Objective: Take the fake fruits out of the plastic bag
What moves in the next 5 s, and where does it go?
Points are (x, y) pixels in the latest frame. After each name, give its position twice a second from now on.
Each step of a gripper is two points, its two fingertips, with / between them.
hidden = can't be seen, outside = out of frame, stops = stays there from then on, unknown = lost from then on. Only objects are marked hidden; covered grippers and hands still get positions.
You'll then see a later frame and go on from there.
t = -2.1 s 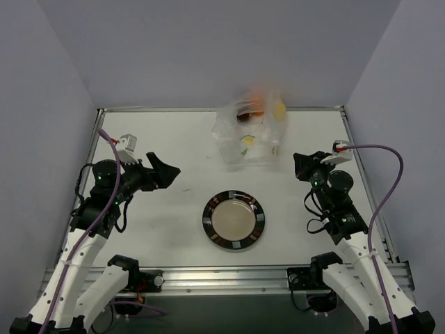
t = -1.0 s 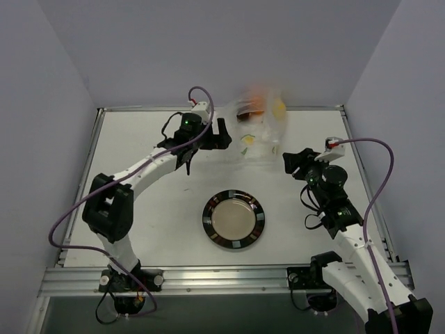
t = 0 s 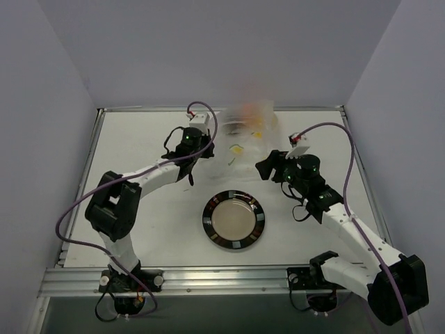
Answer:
translucent plastic bag: (243, 138) (233, 142) (229, 148) (228, 147) (226, 146) (226, 146) (225, 148) (228, 154) (235, 160) (233, 161) (219, 158)
dark red fake apple: (234, 126) (225, 139) (218, 143) (211, 144) (206, 144) (207, 145) (209, 155) (212, 180) (219, 204) (231, 210) (233, 207)
yellow fake pear: (267, 122) (250, 131) (250, 133) (248, 130) (240, 126) (239, 125) (243, 131) (249, 144) (260, 159) (259, 155) (246, 148)
orange fake persimmon: (250, 115) (235, 130) (225, 136) (220, 130) (213, 125) (211, 122) (216, 124) (229, 133) (246, 142) (242, 143) (228, 145)
robot's left gripper: (216, 145)/(216, 145) (217, 149)/(217, 149) (203, 158)/(203, 158) (189, 168)/(189, 168) (190, 172)/(190, 172) (191, 171)/(191, 171) (191, 163)/(191, 163) (196, 157)/(196, 157) (197, 157)/(197, 157) (197, 158)/(197, 158) (187, 167)/(187, 167)
robot's right gripper: (257, 165)/(269, 164) (232, 173)/(235, 173) (221, 154)/(223, 154) (203, 143)/(223, 143) (195, 145)/(215, 145) (201, 145)/(213, 144) (199, 161)/(211, 159) (210, 186)/(222, 181) (218, 214)/(229, 206) (222, 207)/(243, 197) (218, 124)/(230, 120)

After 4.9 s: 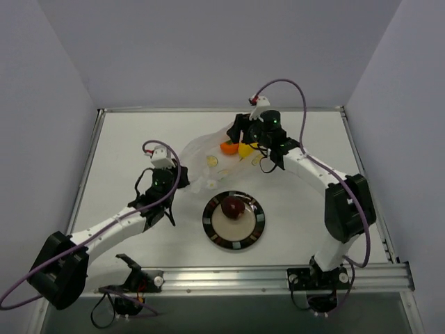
translucent plastic bag: (218, 158) (222, 156) (226, 149) (227, 148) (228, 148) (229, 149) (230, 149) (232, 148) stops
yellow fake pear: (248, 149) (239, 143) (237, 142) (238, 141) (238, 140) (240, 140) (239, 140) (236, 141) (238, 141) (242, 145) (234, 150)
orange fake persimmon: (229, 146) (220, 140) (218, 138) (218, 136) (219, 134) (222, 136) (221, 133) (217, 127) (217, 125) (220, 124) (229, 130)
robot's left gripper: (187, 167)/(187, 167) (193, 171)/(193, 171) (200, 150)/(200, 150) (201, 149)/(201, 149) (202, 157)/(202, 157) (208, 159)/(208, 159) (210, 161)/(210, 161) (216, 162)/(216, 162) (217, 163)/(217, 163) (215, 163)/(215, 163) (211, 142)/(211, 142)
robot's right gripper: (228, 133)/(239, 130) (219, 165)/(232, 160) (187, 193)/(188, 183) (203, 173)/(205, 171) (221, 154)/(224, 153) (223, 143)/(242, 141) (227, 136)/(248, 137) (229, 127)/(246, 138) (228, 126)/(243, 136) (236, 132)/(247, 138) (223, 153)/(234, 156)

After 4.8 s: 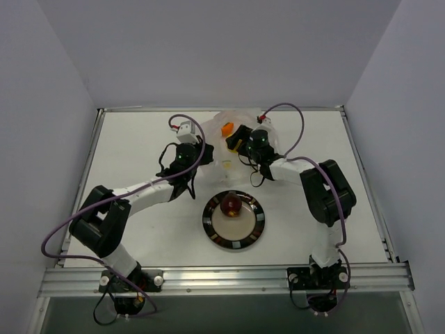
translucent plastic bag: (236, 146) (232, 148) (234, 153) (239, 158) (238, 160) (224, 161) (211, 152) (212, 153) (214, 152) (228, 168) (229, 163)
dark red fake apple: (231, 205) (231, 205) (231, 205) (232, 207) (240, 209) (242, 210) (242, 211) (242, 211) (242, 211) (242, 211) (240, 207)
yellow fake pear: (237, 145) (227, 159) (221, 189) (214, 207) (223, 217) (223, 219) stops
orange fake persimmon: (227, 129) (233, 131) (246, 135) (254, 141) (251, 139) (236, 142) (205, 142) (203, 137) (209, 145) (234, 175) (236, 168)
robot's left gripper: (214, 146)/(214, 146) (205, 141)/(205, 141) (206, 143)/(206, 143) (205, 146)/(205, 146) (202, 149)/(202, 149) (196, 153)/(196, 153) (189, 155)/(189, 155) (200, 154)/(200, 154) (199, 142)/(199, 142) (198, 139)/(198, 139) (194, 126)/(194, 126)
robot's right gripper: (228, 140)/(240, 145) (221, 162)/(233, 162) (212, 197)/(223, 190) (206, 214)/(216, 204) (210, 216)/(226, 201) (222, 184)/(240, 175) (211, 124)/(226, 120) (198, 174)/(202, 170) (195, 180)/(192, 178) (207, 180)/(194, 167) (207, 137)/(204, 135)

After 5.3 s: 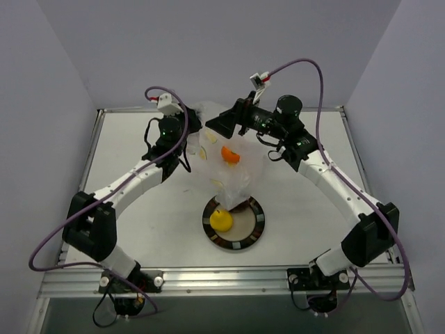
translucent plastic bag: (226, 153) (219, 161) (207, 153) (202, 150) (204, 156) (205, 152) (206, 150) (204, 154) stops
dark red fake apple: (238, 204) (238, 204) (242, 208) (244, 215) (243, 210) (245, 211) (247, 214) stops
orange fake persimmon: (231, 154) (227, 154) (209, 155) (199, 156) (198, 156) (193, 153) (191, 151) (192, 154) stops
robot's left gripper: (200, 109)/(200, 109) (193, 122)/(193, 122) (177, 142)/(177, 142) (180, 149)/(180, 149) (187, 167)/(187, 167) (181, 164)/(181, 164) (182, 152)/(182, 152) (168, 161)/(182, 156) (146, 161)/(164, 153) (151, 167)/(167, 157) (150, 171)/(166, 161)
robot's right gripper: (206, 122)/(217, 115) (235, 166)/(252, 161) (234, 127)/(235, 127) (221, 108)/(221, 108) (225, 121)/(227, 120) (223, 119)/(242, 116) (238, 116)/(250, 112) (197, 156)/(200, 155) (182, 152)/(199, 143) (179, 156)/(197, 147) (185, 159)/(201, 151)

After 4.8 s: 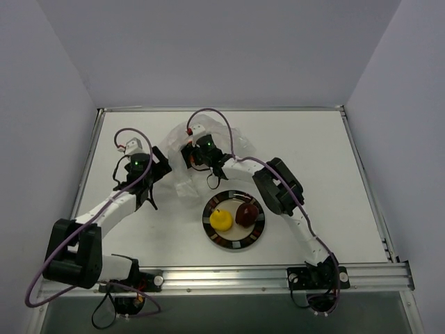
translucent plastic bag: (204, 155) (203, 158) (202, 156) (201, 149) (212, 137) (221, 132) (226, 131) (223, 133) (218, 133) stops
orange fake persimmon: (194, 157) (194, 156) (194, 162) (195, 169) (210, 191) (222, 245) (229, 235) (233, 232) (230, 234) (234, 234) (235, 233)
robot's left gripper: (154, 170)/(170, 161) (150, 172)/(167, 164) (177, 162)/(178, 162) (177, 142)/(177, 142) (191, 126)/(191, 126) (203, 118)/(203, 118) (209, 118)/(223, 115) (183, 123)/(204, 118) (153, 142)/(176, 139) (136, 181)/(160, 184) (122, 186)/(147, 190)
robot's right gripper: (183, 158)/(199, 150) (183, 156)/(199, 148) (187, 164)/(202, 156) (185, 179)/(199, 166) (197, 217)/(214, 202) (214, 257)/(231, 243) (221, 245)/(240, 235) (222, 242)/(244, 232) (219, 244)/(242, 232) (236, 210)/(263, 201) (302, 185)/(303, 185)

